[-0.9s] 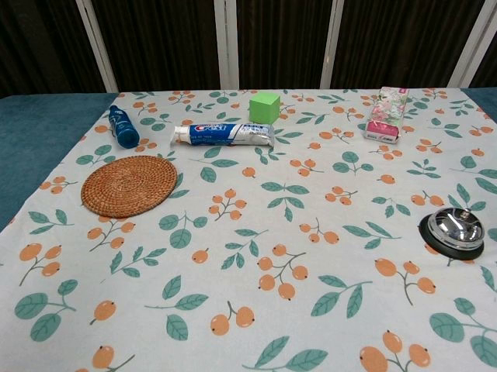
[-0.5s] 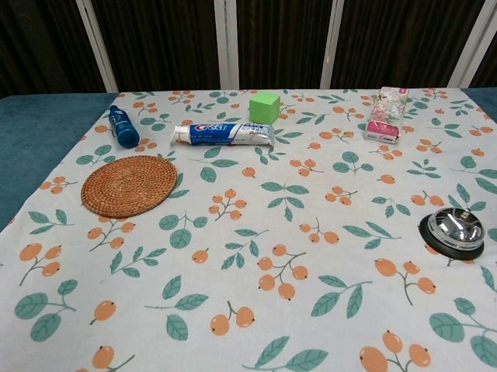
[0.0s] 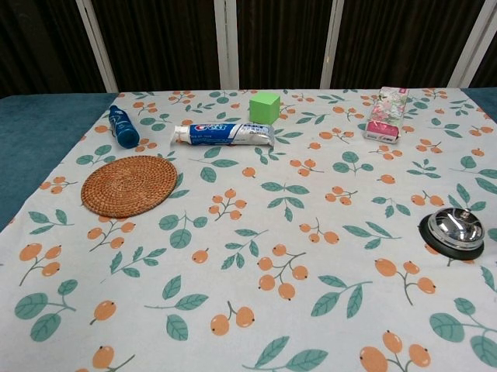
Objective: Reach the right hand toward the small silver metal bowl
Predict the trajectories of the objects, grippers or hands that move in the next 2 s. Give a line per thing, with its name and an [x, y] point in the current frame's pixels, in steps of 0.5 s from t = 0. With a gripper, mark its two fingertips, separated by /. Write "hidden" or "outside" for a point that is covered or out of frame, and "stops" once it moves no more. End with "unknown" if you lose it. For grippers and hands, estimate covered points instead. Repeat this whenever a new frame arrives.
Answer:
orange gripper: outside [471, 183]/[473, 181] [470, 189]/[472, 187] [462, 201]/[465, 200] [457, 209]/[460, 207]

